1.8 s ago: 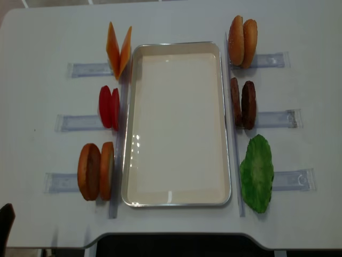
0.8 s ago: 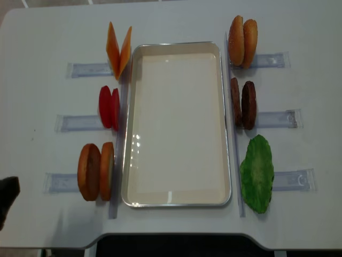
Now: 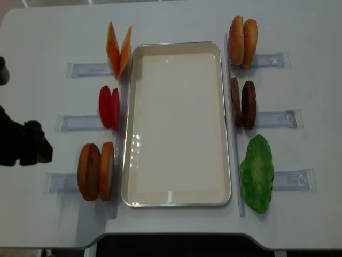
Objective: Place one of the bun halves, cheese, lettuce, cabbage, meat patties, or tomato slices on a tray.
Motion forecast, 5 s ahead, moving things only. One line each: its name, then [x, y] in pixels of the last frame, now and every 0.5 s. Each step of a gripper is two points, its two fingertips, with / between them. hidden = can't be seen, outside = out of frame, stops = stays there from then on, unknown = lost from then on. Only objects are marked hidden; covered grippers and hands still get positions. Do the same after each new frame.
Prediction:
black robot gripper: [52, 152]/[50, 159] [59, 145]/[28, 151] [63, 146]/[28, 153] [82, 149]/[48, 155] [102, 152]/[67, 156] [121, 155]/[86, 158] [127, 164]/[94, 164] [128, 171]/[95, 170] [116, 173]/[93, 171] [113, 174]/[94, 171] [111, 175]/[96, 172]

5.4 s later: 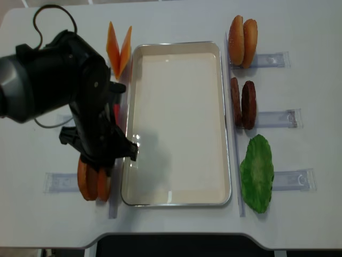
bun half with pale cut face: [105, 172] [106, 171] [116, 160] [139, 143] [158, 140] [164, 134] [174, 139] [173, 138] [173, 138] [174, 139] [175, 140]
black robot gripper: [109, 175]/[98, 172] [108, 174]/[96, 171] [115, 163]/[104, 161] [137, 145]/[129, 147] [155, 141]/[148, 145] [161, 136]/[155, 140] [170, 140]/[164, 143] [170, 139]/[164, 143] [170, 139]/[164, 143] [171, 140]/[164, 144] [172, 141]/[164, 146]

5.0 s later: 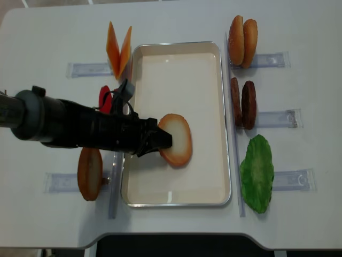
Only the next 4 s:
bun half with pale cut face: [175, 140] [172, 141] [169, 142] [167, 147] stops
black robot gripper: [172, 141]/[164, 146] [168, 139]/[157, 147] [163, 138]/[150, 148] [155, 111]/[138, 119] [107, 98]/[89, 102] [69, 106]/[59, 110] [32, 117]/[29, 122] [16, 169]/[15, 179] [17, 205]/[19, 216]

